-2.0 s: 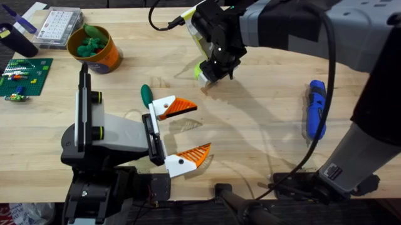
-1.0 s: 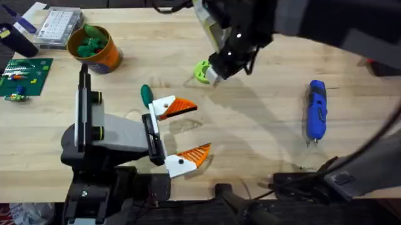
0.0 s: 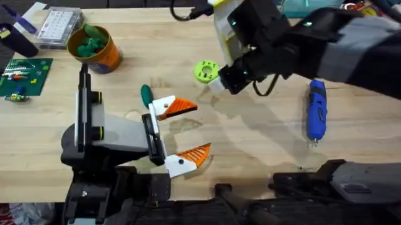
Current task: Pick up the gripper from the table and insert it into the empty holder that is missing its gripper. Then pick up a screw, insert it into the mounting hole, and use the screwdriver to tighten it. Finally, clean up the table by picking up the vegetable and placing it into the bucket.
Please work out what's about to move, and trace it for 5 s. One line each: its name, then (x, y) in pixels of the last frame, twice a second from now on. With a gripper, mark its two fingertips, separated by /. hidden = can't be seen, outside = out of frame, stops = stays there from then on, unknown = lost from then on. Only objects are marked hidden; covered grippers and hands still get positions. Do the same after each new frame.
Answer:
robot's right gripper: (215, 85)/(224, 77) (201, 78)/(210, 71) (199, 79)/(207, 72) (198, 80)/(206, 73) (202, 77)/(202, 77) (202, 76)/(202, 76) (197, 63)/(197, 63) (186, 58)/(186, 58) (165, 89)/(165, 89) (157, 101)/(157, 101) (161, 97)/(161, 97)

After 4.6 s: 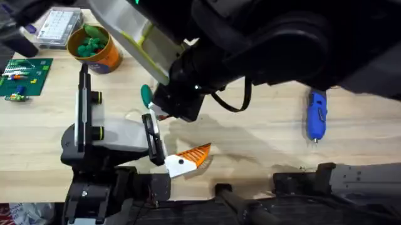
robot's right gripper: (158, 100)/(158, 100) (161, 96)/(161, 96) (164, 101)/(164, 101) (164, 102)/(164, 102) (165, 105)/(165, 105) (162, 105)/(162, 105) (163, 105)/(163, 105) (157, 118)/(176, 84) (158, 118)/(177, 84) (159, 105)/(182, 71) (160, 106)/(182, 71)

